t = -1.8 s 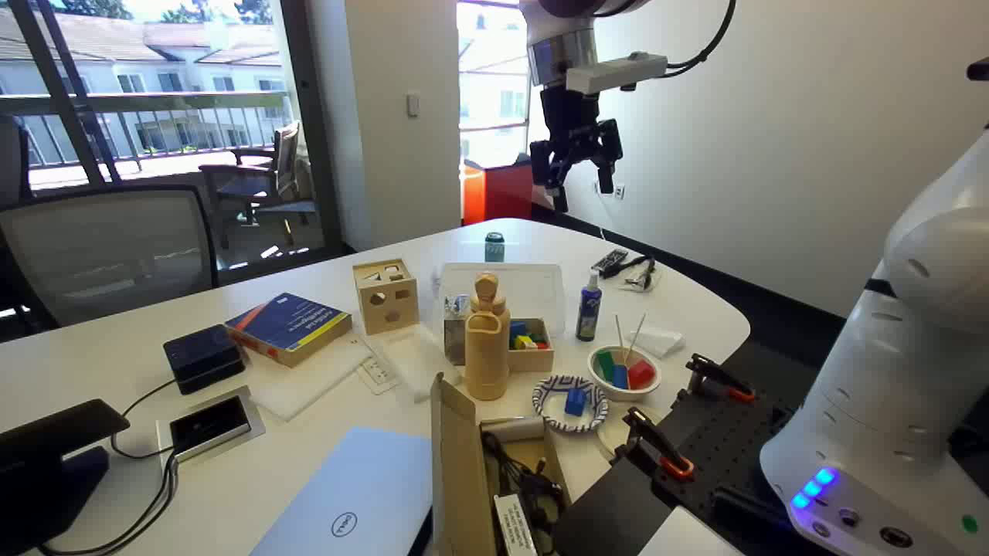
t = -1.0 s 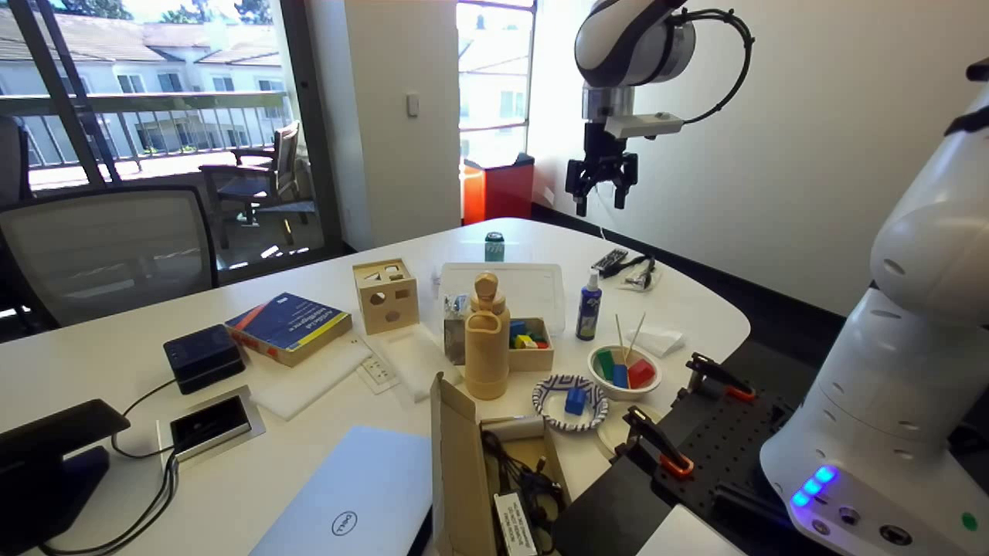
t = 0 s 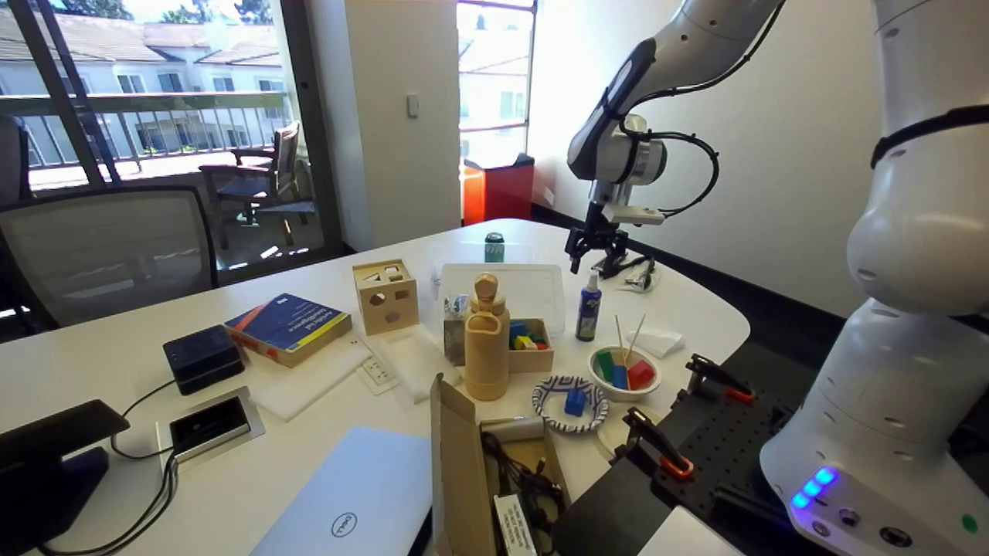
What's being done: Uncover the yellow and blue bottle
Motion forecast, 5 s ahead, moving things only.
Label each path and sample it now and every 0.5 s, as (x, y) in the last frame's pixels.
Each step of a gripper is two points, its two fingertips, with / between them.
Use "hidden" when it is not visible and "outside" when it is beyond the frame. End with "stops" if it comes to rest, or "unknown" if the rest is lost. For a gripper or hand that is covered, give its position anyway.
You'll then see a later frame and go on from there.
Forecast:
gripper: (606, 272)/(576, 272) (606, 276)/(577, 277) (602, 283)/(582, 285) (598, 284)/(589, 285) (599, 283)/(589, 284) (595, 280)/(585, 281) (605, 279)/(582, 282) (611, 278)/(579, 281) (617, 280)/(584, 284) (613, 285)/(594, 287) (610, 286)/(600, 287)

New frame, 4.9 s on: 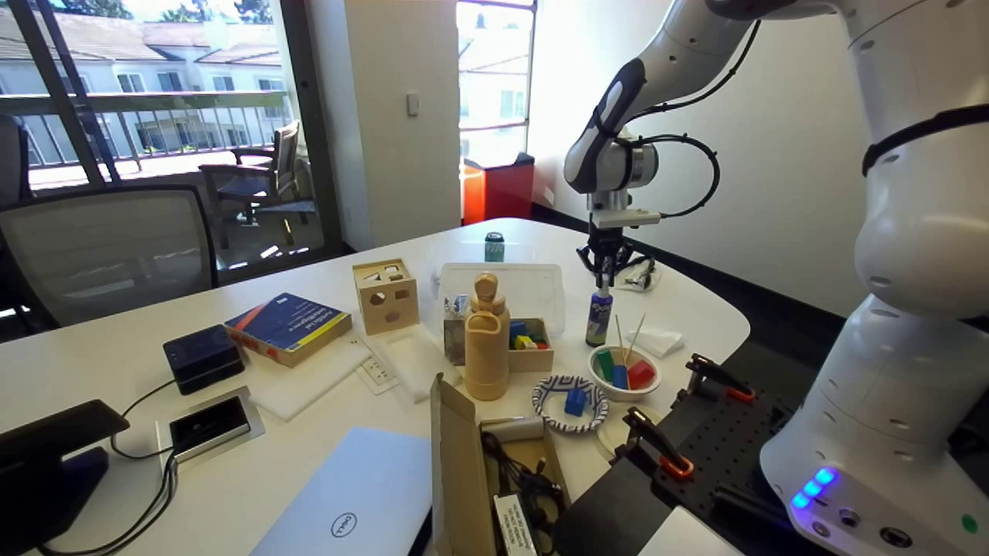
blue and yellow spray bottle: (600, 315) (600, 314) (597, 304) (595, 293) (595, 289) (593, 298) (590, 307) (588, 311) stops
clear plastic bottle cap: (604, 284) (604, 281) (602, 270) (600, 258) (601, 252) (599, 263) (596, 273) (596, 274) (595, 274) (599, 267) (606, 275)
gripper: (610, 286)/(601, 287) (610, 283)/(601, 284) (609, 272)/(600, 273) (606, 261)/(596, 261) (606, 254)/(596, 255) (607, 262)/(597, 263) (602, 275)/(592, 275) (600, 276)/(591, 276) (599, 275)/(589, 275) (601, 268)/(591, 268) (613, 271)/(603, 271)

